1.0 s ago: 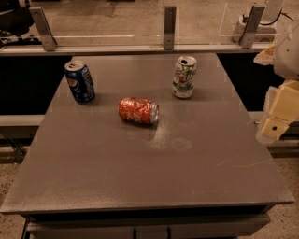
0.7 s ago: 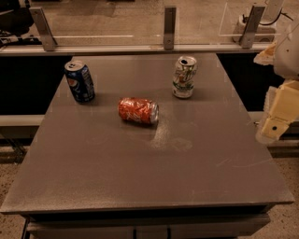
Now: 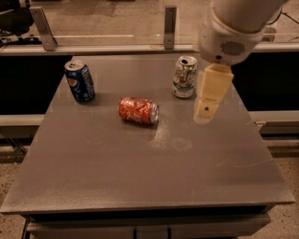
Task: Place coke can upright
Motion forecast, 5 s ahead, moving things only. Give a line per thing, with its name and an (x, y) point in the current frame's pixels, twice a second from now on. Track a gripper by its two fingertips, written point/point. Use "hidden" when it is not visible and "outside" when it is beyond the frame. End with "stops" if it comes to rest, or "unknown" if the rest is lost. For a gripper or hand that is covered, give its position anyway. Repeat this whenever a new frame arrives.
red coke can: (138, 111) (138, 111) (138, 111) (138, 111) (138, 111) (138, 111) (138, 111) (137, 113) (135, 118) (135, 116) (135, 114)
robot gripper: (201, 120)/(197, 49) (156, 119)/(159, 51) (128, 119)/(135, 56) (123, 122)/(137, 64) (121, 126)/(142, 70) (121, 132)/(137, 77) (119, 138)/(135, 82) (123, 133)/(132, 98) (123, 131)/(128, 108) (122, 128)/(127, 106) (122, 124)/(128, 103)

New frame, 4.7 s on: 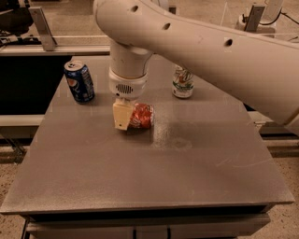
red coke can: (135, 115) (136, 114) (137, 112) (142, 112) (146, 111) (150, 112) (152, 116) (154, 119) (154, 120) (153, 122) (154, 126)
robot gripper: (121, 127)/(127, 105) (122, 123)/(128, 102) (123, 119)/(128, 99) (130, 115)/(135, 96) (136, 111)/(141, 94) (141, 110)/(145, 93) (143, 115)/(147, 97) (144, 119)/(149, 101) (144, 121)/(149, 103) (145, 125)/(151, 100) (149, 135)/(157, 92)

